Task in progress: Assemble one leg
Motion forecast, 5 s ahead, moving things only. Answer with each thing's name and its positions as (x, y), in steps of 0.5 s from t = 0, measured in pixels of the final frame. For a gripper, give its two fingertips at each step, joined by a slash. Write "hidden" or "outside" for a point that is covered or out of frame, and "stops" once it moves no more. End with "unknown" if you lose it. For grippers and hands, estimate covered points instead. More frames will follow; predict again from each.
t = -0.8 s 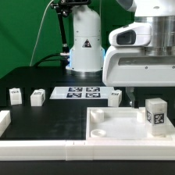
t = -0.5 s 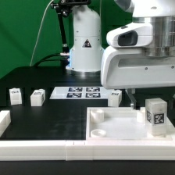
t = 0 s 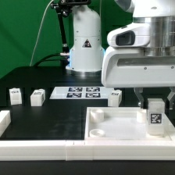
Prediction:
gripper: (147, 107)/(163, 107) (150, 106)/(164, 108) (151, 105)/(160, 110) (150, 104)/(164, 112) (144, 105)/(173, 111) (141, 108)/outside (142, 110)/(168, 108) (148, 110)/(163, 109) (149, 108)/(163, 110) (152, 107)/(161, 111) (149, 106)/(165, 113)

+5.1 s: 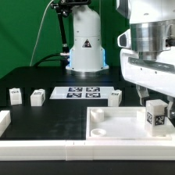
white table leg with tags: (157, 118) (157, 118) (157, 118) (156, 118) (156, 118) (155, 118) (155, 118) (156, 118) (157, 118) (155, 118) (152, 119)
white square tabletop: (129, 126) (129, 126) (128, 126) (128, 126) (128, 126) (129, 126) (129, 126) (129, 126) (129, 126) (127, 126) (125, 126)
gripper: (148, 106)/(170, 114) (144, 107)/outside (141, 110)/(173, 108) (146, 110)/(165, 108) (148, 109)/(164, 109) (147, 108)/(161, 110) (149, 107)/(159, 110) (141, 105)/(170, 111) (136, 110)/(171, 110) (138, 112)/(164, 109) (144, 111)/(159, 110)

